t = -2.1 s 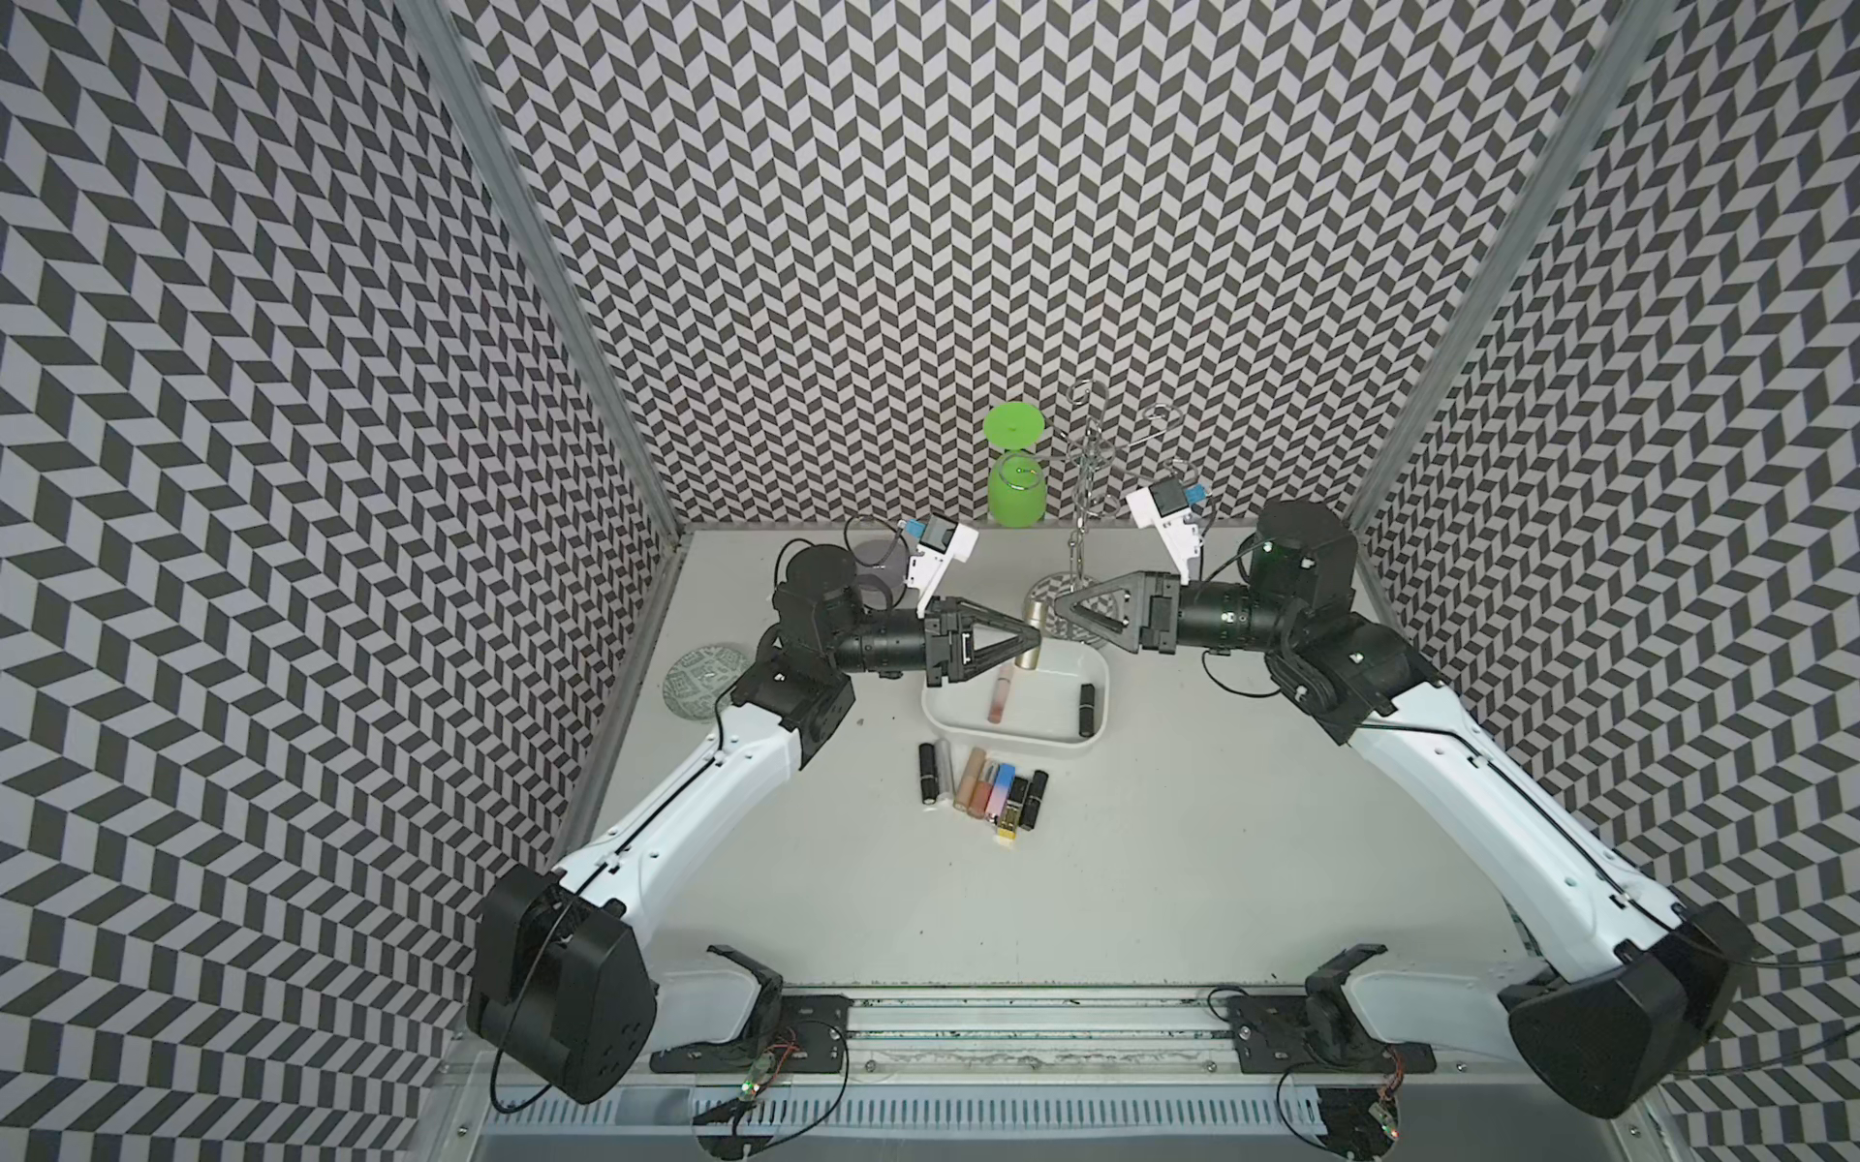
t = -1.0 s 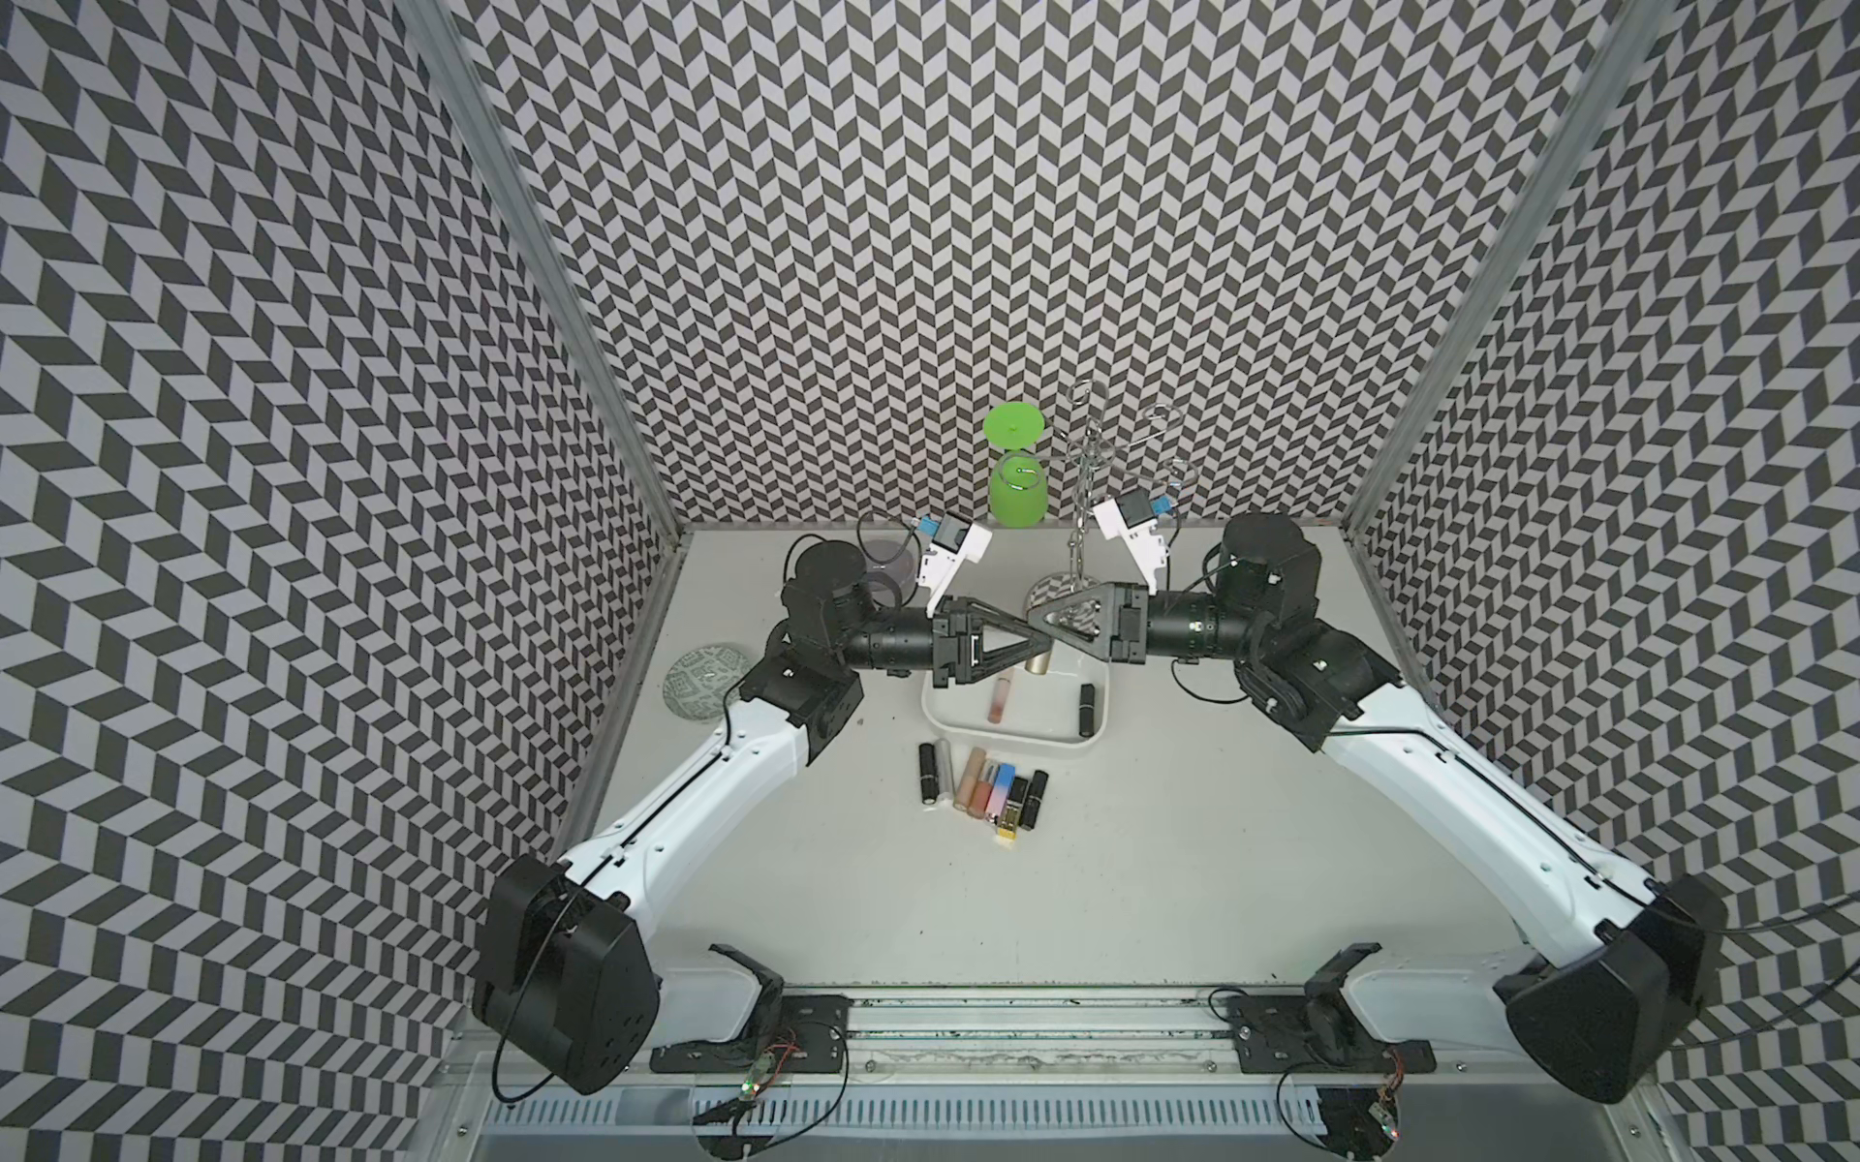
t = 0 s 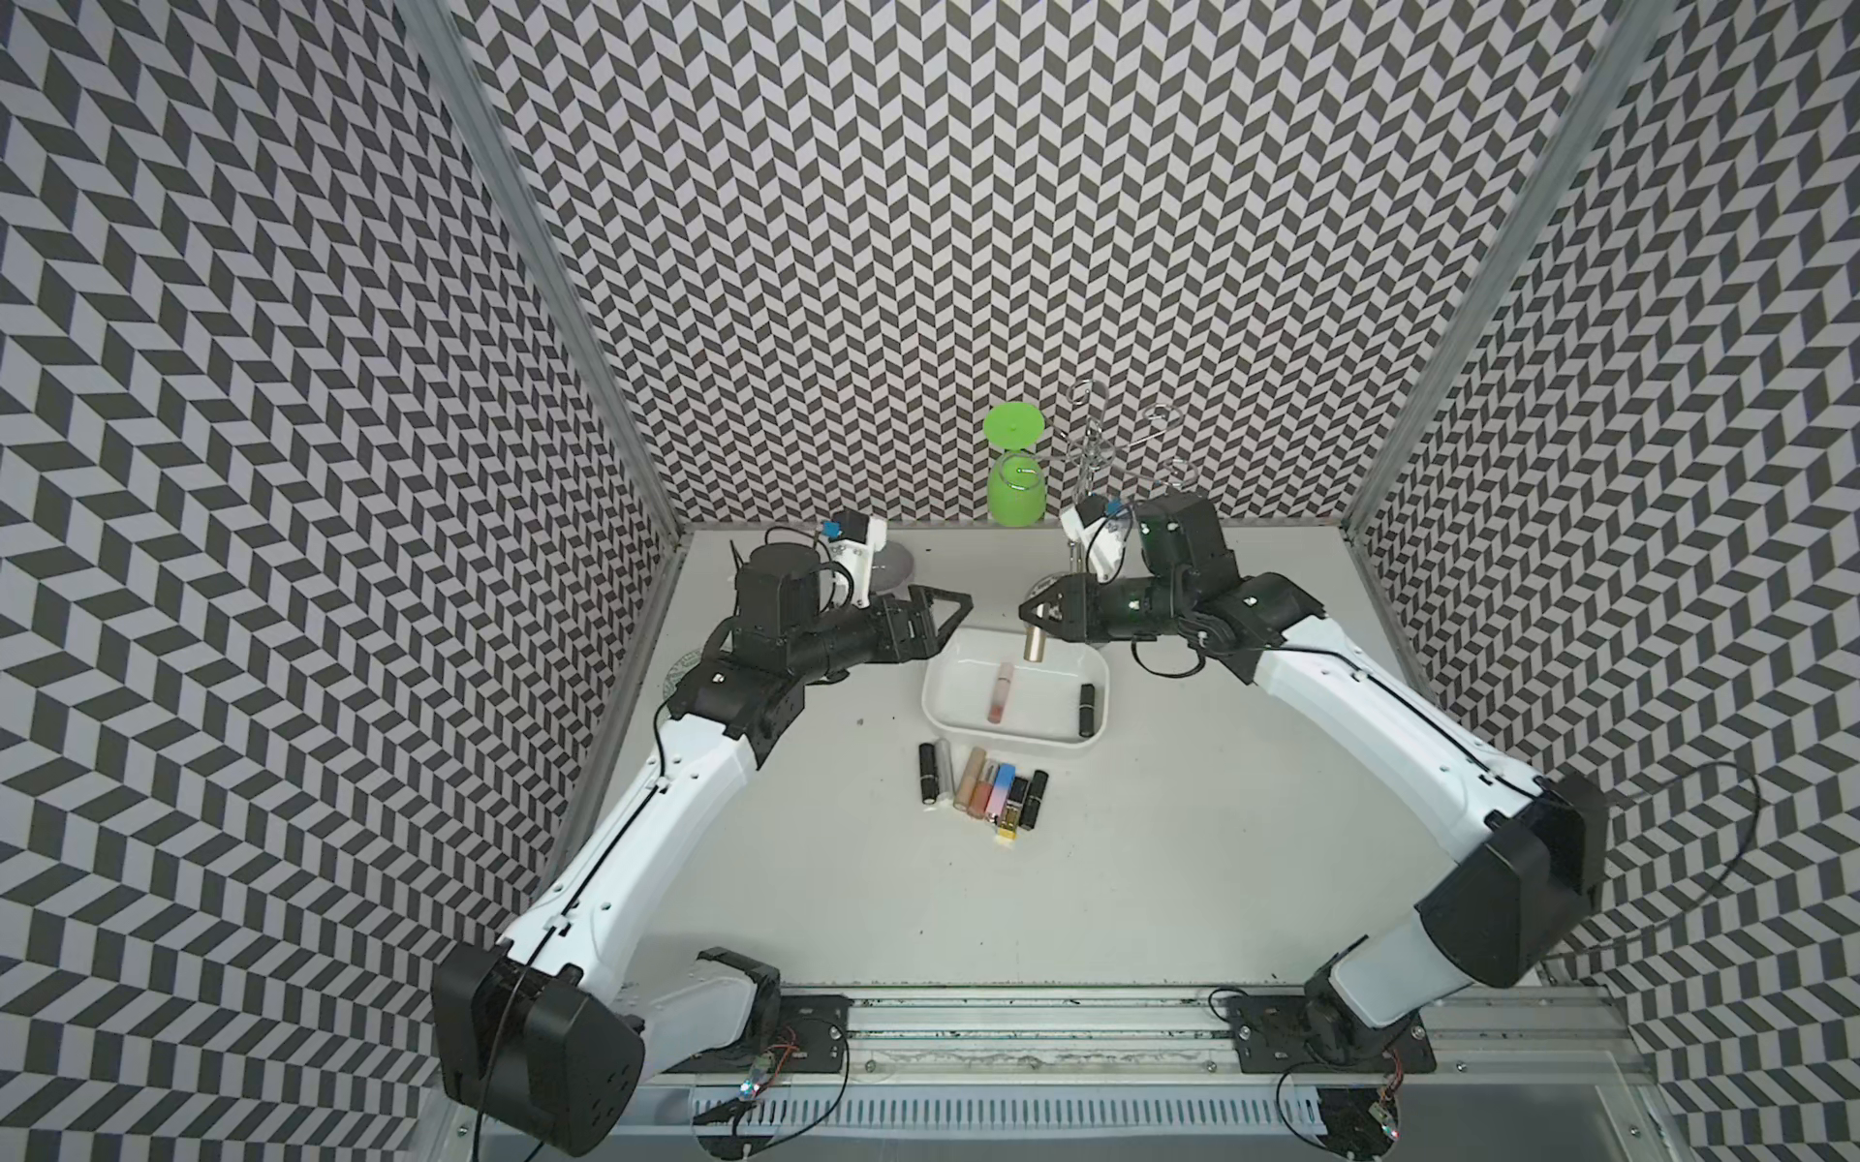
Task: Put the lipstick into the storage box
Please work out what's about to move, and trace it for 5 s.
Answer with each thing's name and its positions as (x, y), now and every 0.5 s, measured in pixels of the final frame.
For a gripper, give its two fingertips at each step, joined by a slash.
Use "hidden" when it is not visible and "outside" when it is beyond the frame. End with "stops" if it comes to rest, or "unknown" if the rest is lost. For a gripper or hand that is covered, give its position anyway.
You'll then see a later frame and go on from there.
gold lipstick: (1035, 636) (1035, 678) (1031, 703) (1014, 698) (996, 694) stops
robot's left gripper: (918, 607)/(972, 602) (863, 699)/(924, 681) (860, 706)/(920, 688) (858, 711)/(918, 695) (861, 718)/(920, 703) (871, 746)/(927, 728) (875, 773)/(939, 762) (881, 785)/(934, 780) (888, 783)/(933, 781) (896, 779)/(923, 778) (901, 780)/(917, 781)
robot's right gripper: (1022, 611)/(1034, 612) (1019, 676)/(1032, 677) (1020, 693)/(1033, 694) (1011, 685)/(1031, 688) (1015, 676)/(1035, 680) (1034, 648)/(1055, 649) (1053, 660)/(1080, 656) stops

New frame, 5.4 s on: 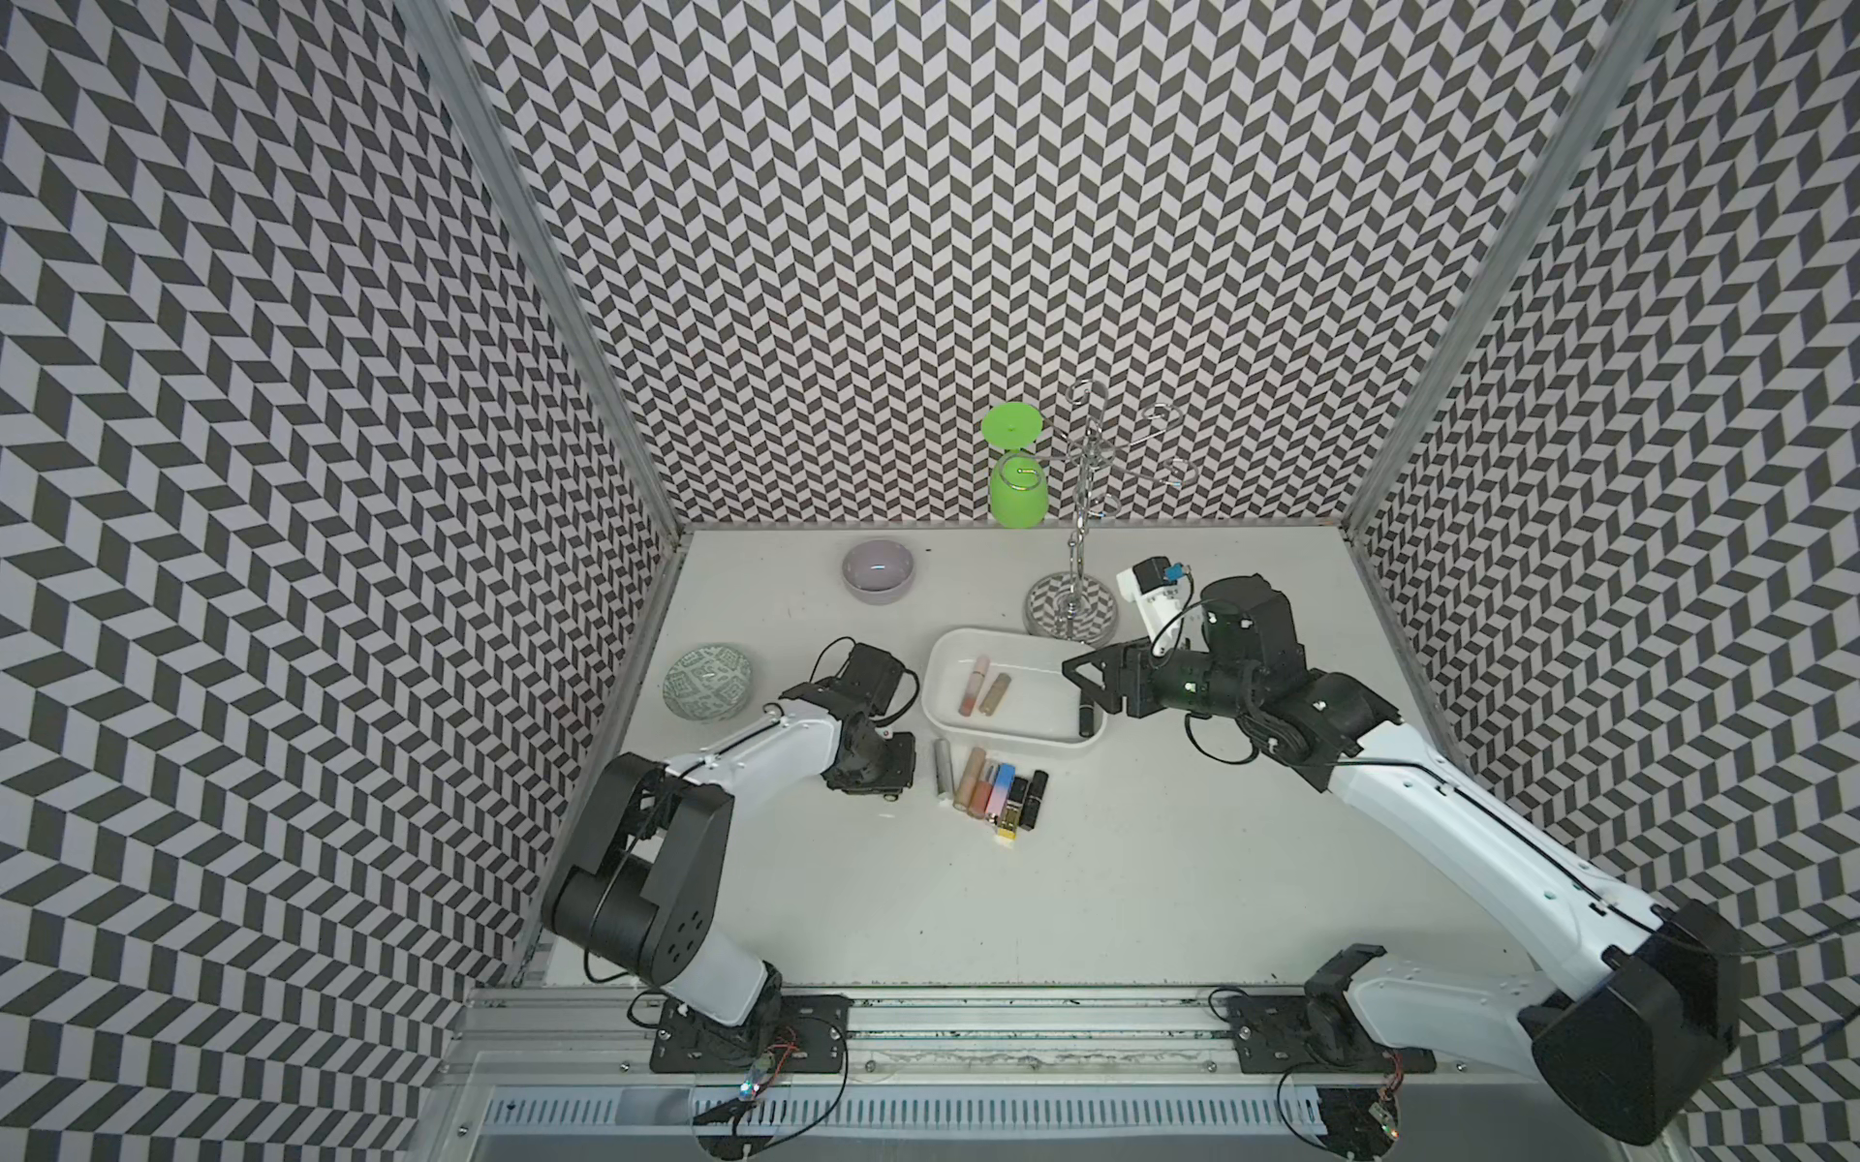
black lipstick: (904, 761) (918, 673) (994, 644) (1020, 645) (1026, 648) (1032, 648) (1051, 650) (1057, 665) (1044, 666) (1033, 665) (1030, 678)
robot's left gripper: (888, 781)/(903, 781) (903, 694)/(917, 691) (1004, 653)/(1010, 653) (1024, 654)/(1029, 654) (1029, 652)/(1034, 652) (1026, 646)/(1037, 646) (993, 646)/(1015, 646) (945, 702)/(994, 699) (923, 724)/(975, 717) stops
robot's right gripper: (1064, 667)/(1093, 660) (1024, 621)/(1049, 620) (1010, 616)/(1026, 618) (1015, 625)/(1025, 626) (1019, 624)/(1023, 625) (1024, 623)/(1028, 624) (1047, 622)/(1054, 624) (1051, 643)/(1062, 647) (1037, 646)/(1048, 650) (1025, 645)/(1037, 648) (1023, 657)/(1033, 661)

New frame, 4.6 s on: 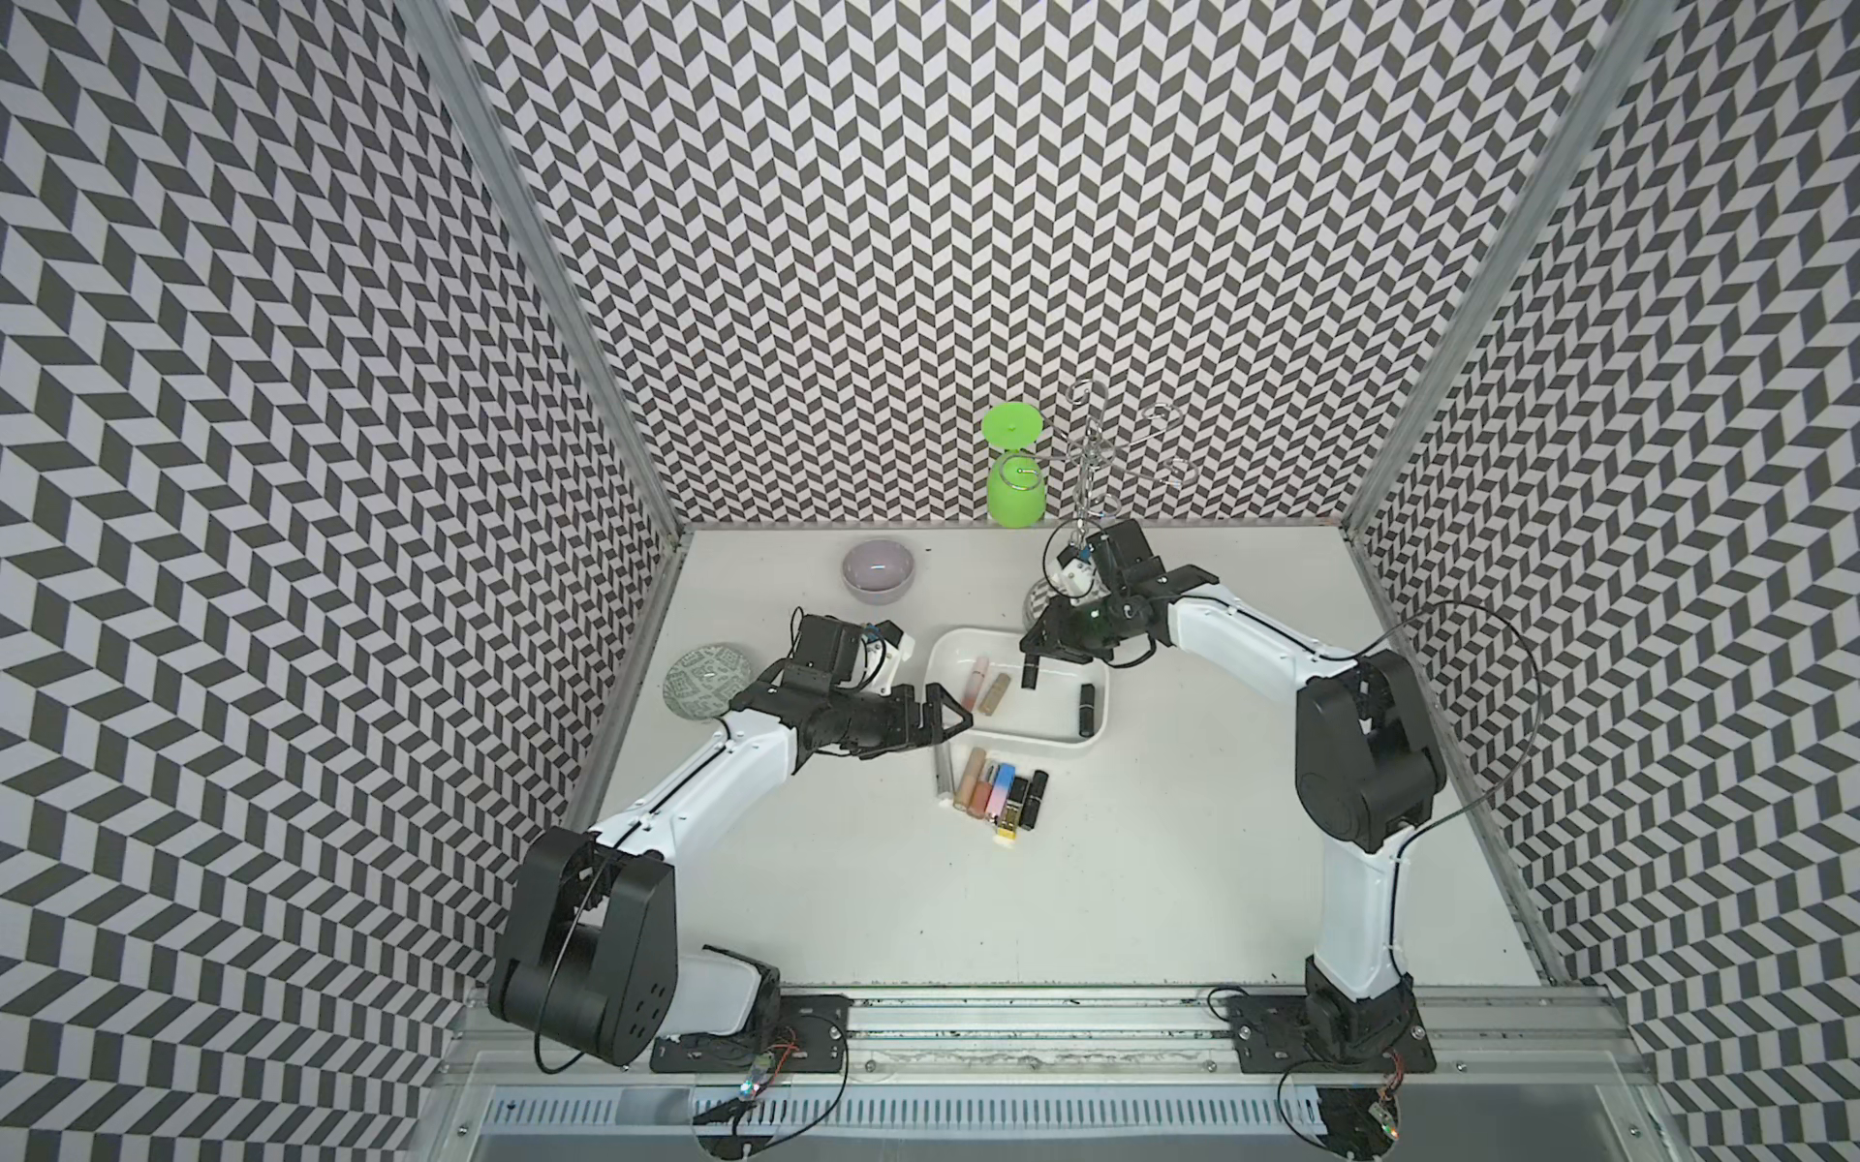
black lipstick: (1032, 665) (1029, 680) (1027, 692) (1005, 692) stops
robot's left gripper: (919, 734)/(971, 722) (915, 737)/(967, 723) (898, 758)/(945, 736) (899, 761)/(943, 742) (892, 765)/(941, 751) (873, 796)/(932, 787) (884, 793)/(942, 787) (908, 791)/(958, 786) (909, 779)/(952, 778) (907, 781)/(937, 782) (908, 783)/(929, 785)
robot's right gripper: (1024, 644)/(1036, 648) (1023, 660)/(1033, 664) (1019, 674)/(1030, 679) (1012, 684)/(1029, 691) (1016, 653)/(1035, 658) (1068, 677)/(1089, 677) (1093, 700)/(1116, 693) (1083, 715)/(1106, 706) stops

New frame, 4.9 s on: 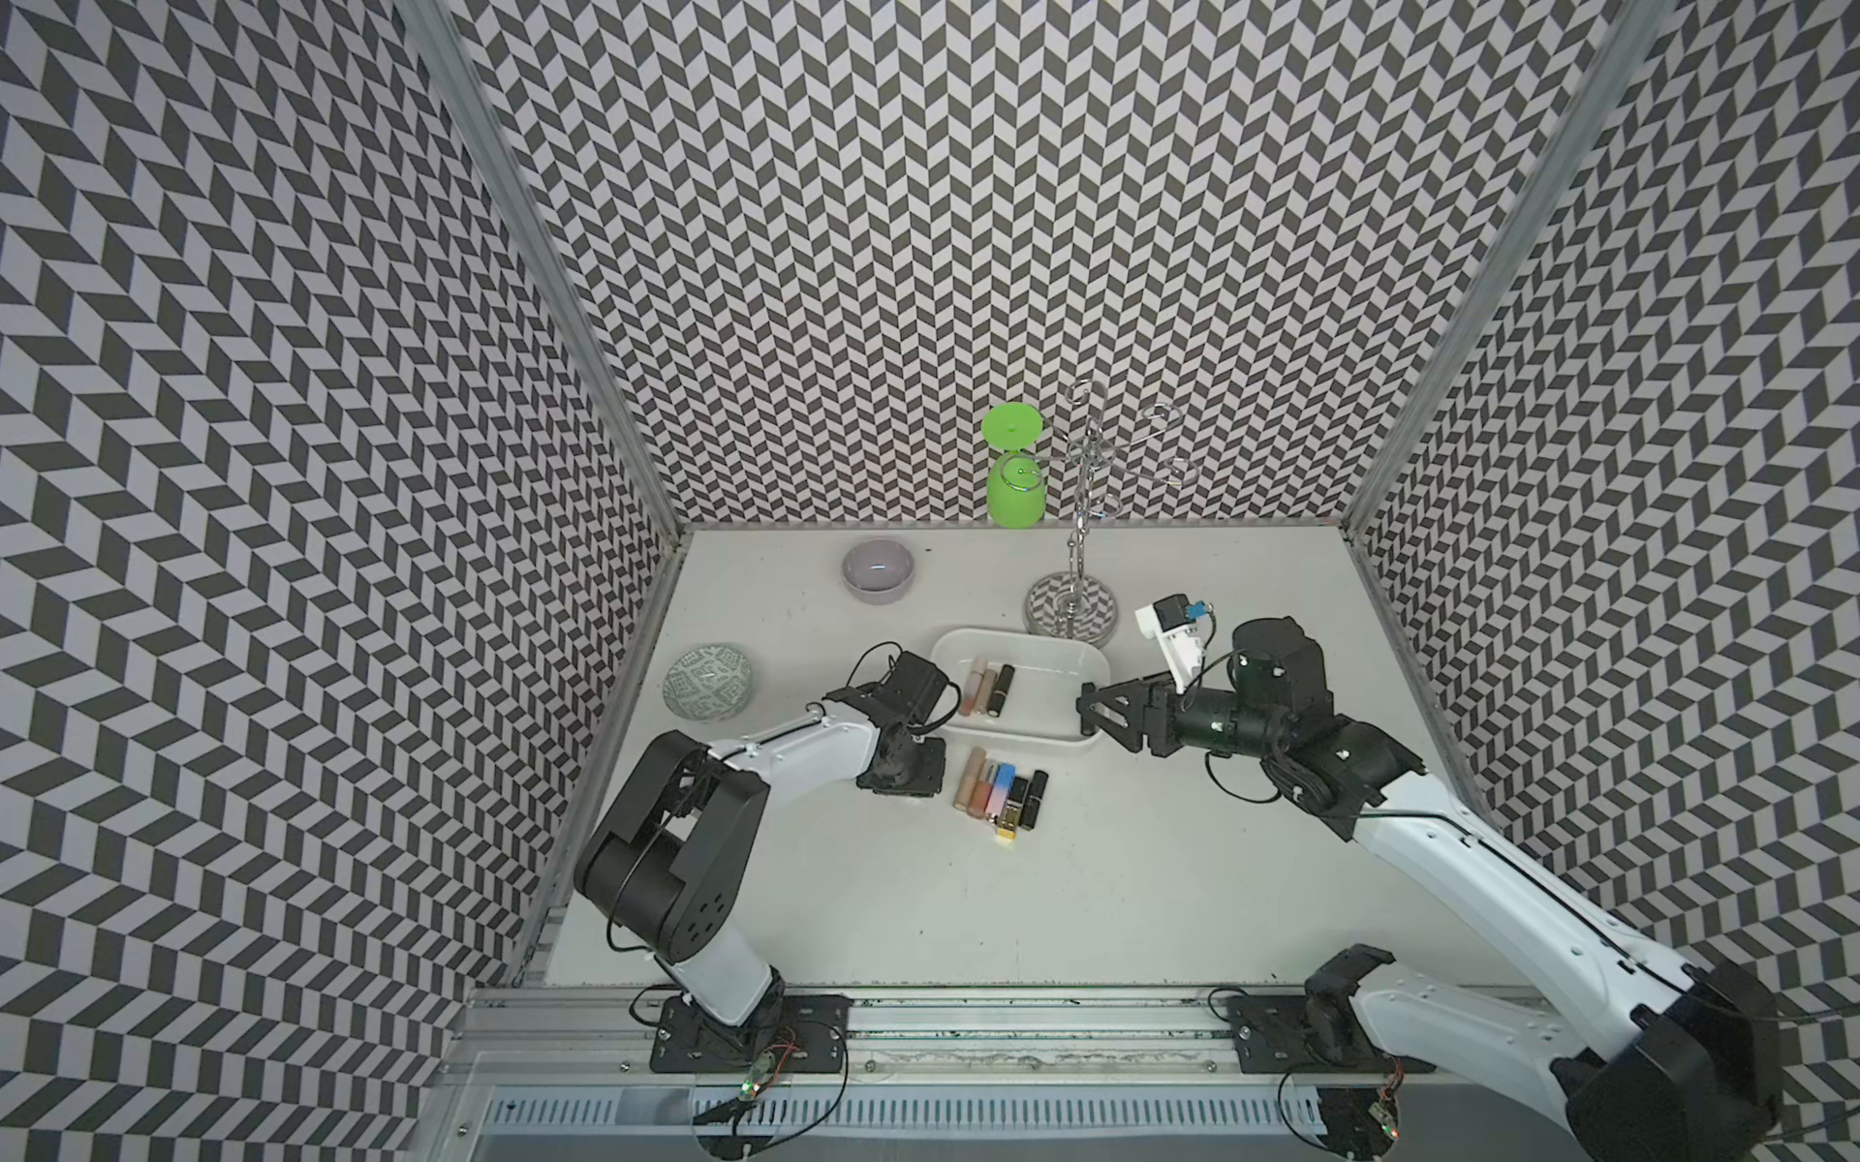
silver lipstick: hidden hidden hidden (966, 723) (1007, 683) (1019, 672) (1024, 673) (1029, 671) (1035, 666) (1041, 661) (1041, 677)
robot's left gripper: (909, 783)/(931, 784) (910, 786)/(928, 787) (915, 794)/(932, 790) (968, 735)/(980, 731) (1010, 699)/(1018, 696) (1021, 690)/(1028, 689) (1030, 697)/(1036, 697) (1033, 698)/(1039, 698) (1032, 688)/(1047, 687) (972, 661)/(1016, 666) (897, 691)/(956, 686)
robot's right gripper: (1077, 704)/(1098, 697) (1077, 704)/(1098, 697) (1051, 706)/(1073, 703) (1045, 677)/(1060, 678) (1051, 672)/(1053, 673) (1031, 688)/(1028, 685) (1019, 672)/(1017, 671) (1014, 663)/(1014, 664) (1015, 663)/(1015, 663) (1029, 621)/(1037, 624) (1031, 665)/(1043, 668)

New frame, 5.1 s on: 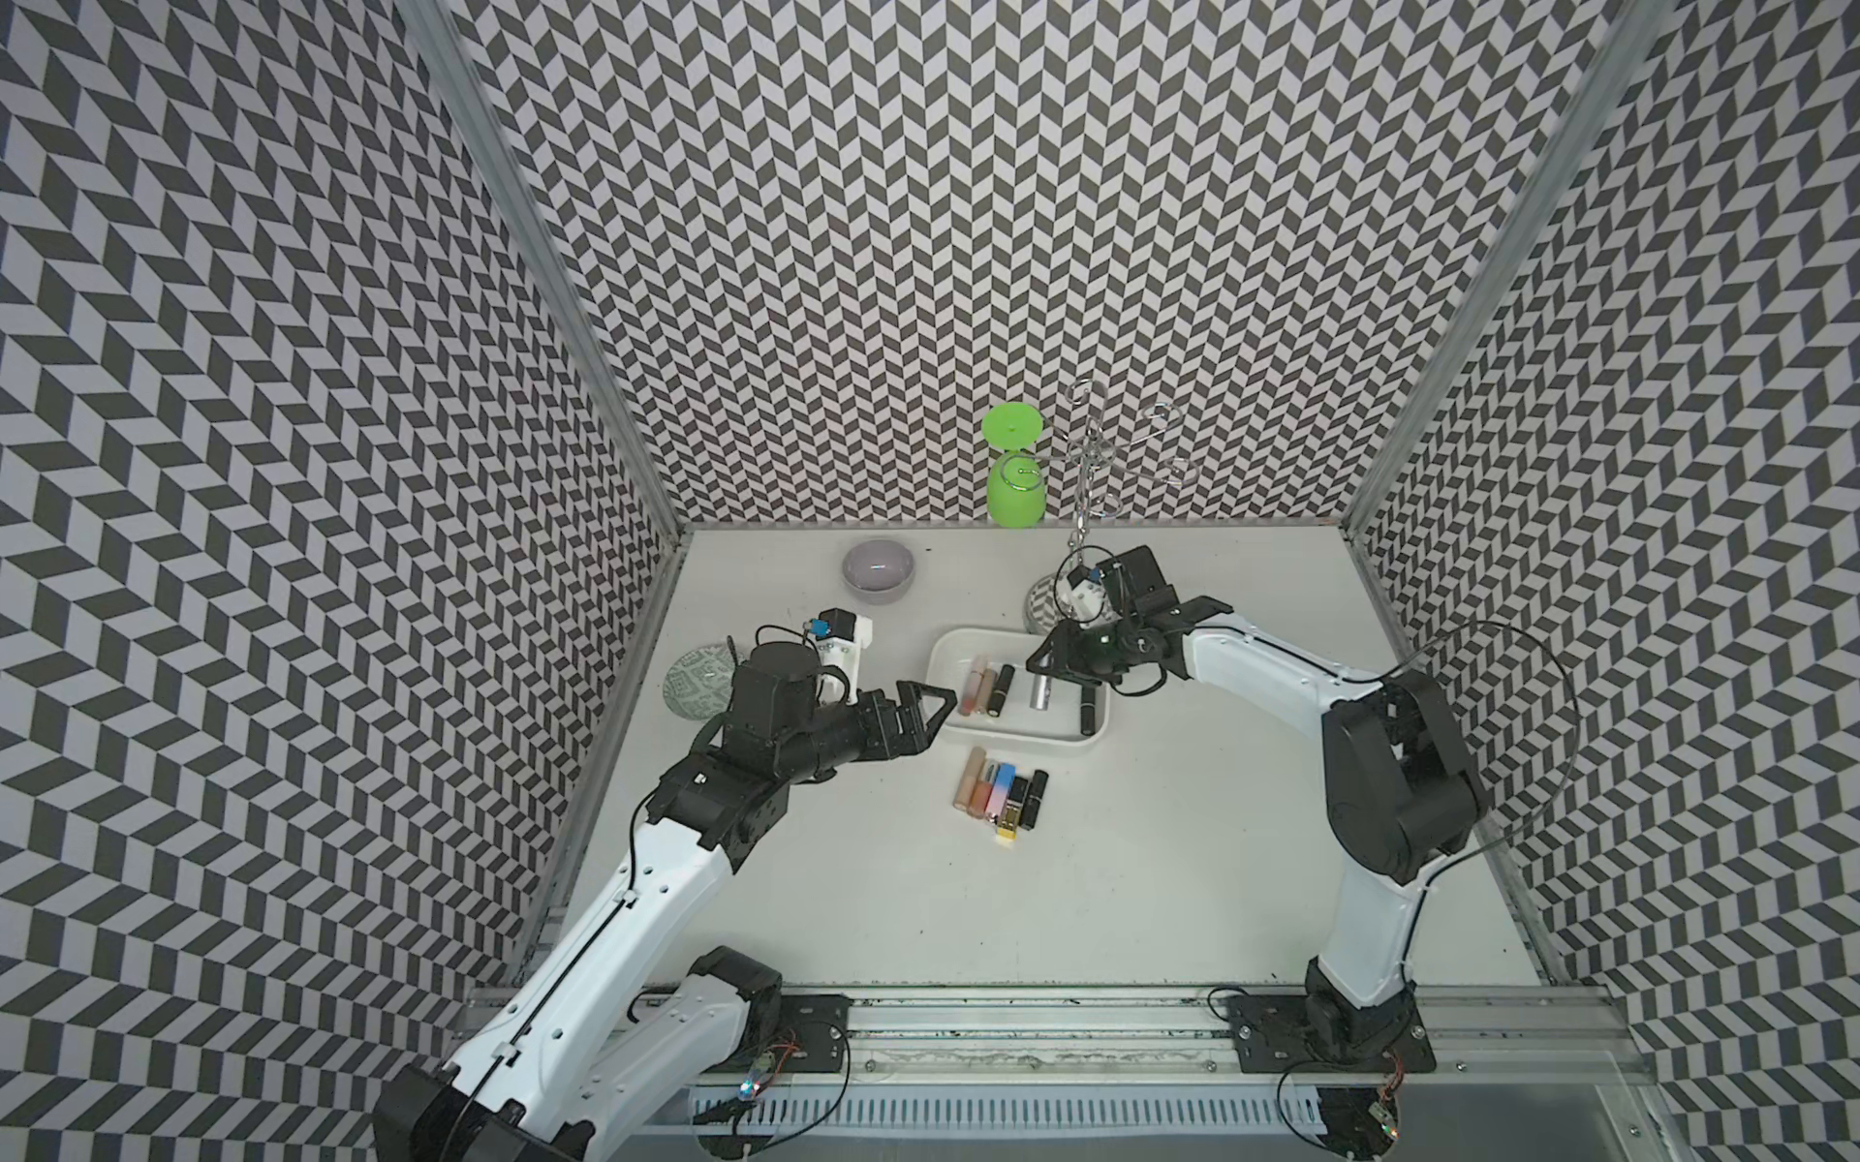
robot's left gripper: (897, 705)/(955, 698) (911, 743)/(965, 732) (925, 759)/(979, 751) (930, 764)/(983, 756) (929, 780)/(982, 770) (920, 806)/(979, 796) (916, 793)/(966, 790) (919, 802)/(965, 806) (929, 790)/(969, 797) (939, 784)/(964, 791) (946, 801)/(962, 805)
robot's right gripper: (1029, 665)/(1042, 669) (1022, 679)/(1035, 683) (1021, 685)/(1035, 690) (1018, 682)/(1037, 689) (1023, 642)/(1043, 650) (1062, 675)/(1083, 680) (1079, 687)/(1100, 691) stops

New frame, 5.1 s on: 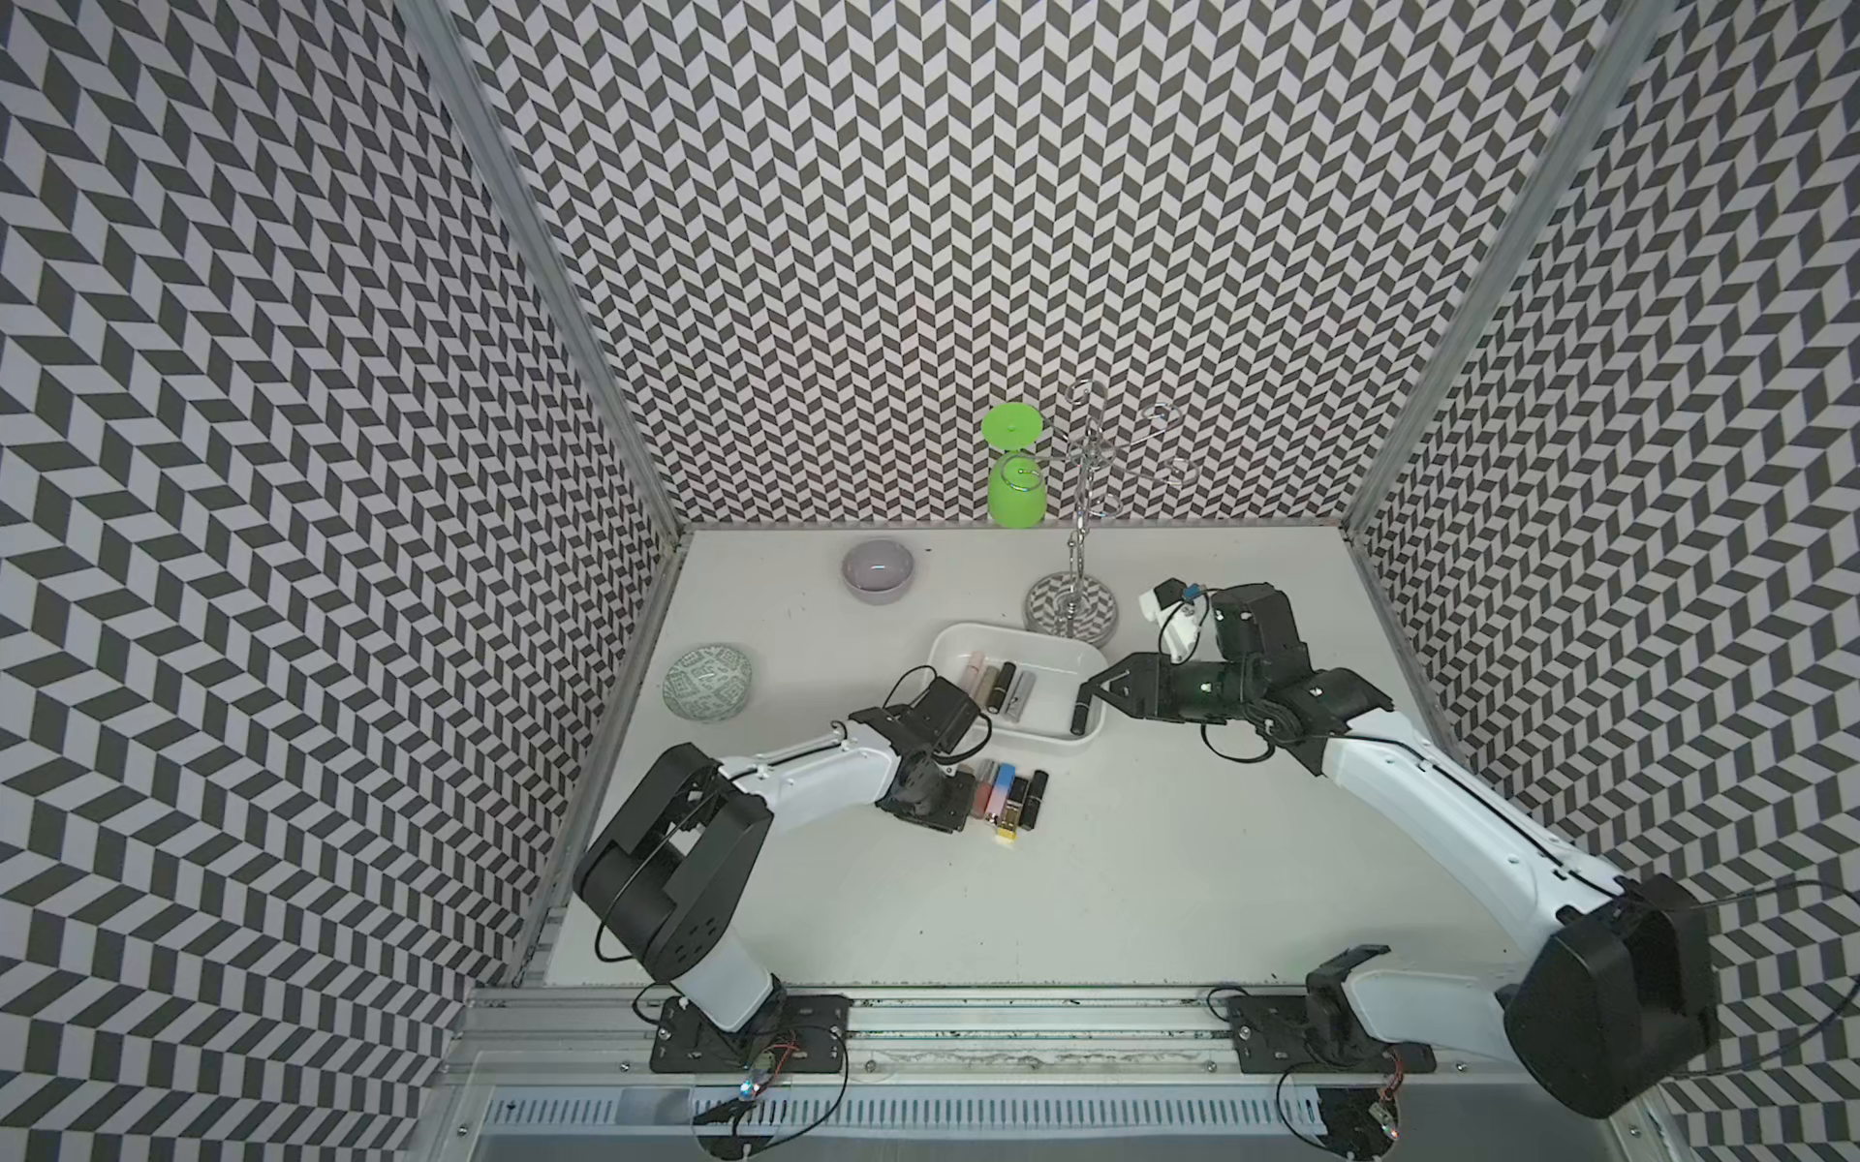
peach lipstick: hidden (968, 779) (974, 680) (997, 667) (1000, 665) (1007, 663) (1013, 662) (1024, 665) (1040, 671) (1045, 679) (1044, 690)
robot's left gripper: (944, 815)/(959, 819) (958, 806)/(974, 807) (975, 705)/(987, 704) (1005, 688)/(1010, 687) (1004, 693)/(1009, 693) (1014, 697)/(1019, 697) (1012, 694)/(1026, 692) (982, 688)/(1015, 685) (925, 734)/(985, 725) (923, 770)/(983, 762) (931, 786)/(990, 778)
robot's right gripper: (1090, 685)/(1111, 688) (1069, 681)/(1089, 688) (1049, 661)/(1056, 666) (1029, 678)/(1028, 673) (1007, 667)/(1005, 658) (995, 669)/(995, 663) (992, 668)/(993, 665) (996, 652)/(1001, 651) (1037, 674)/(1048, 678) stops

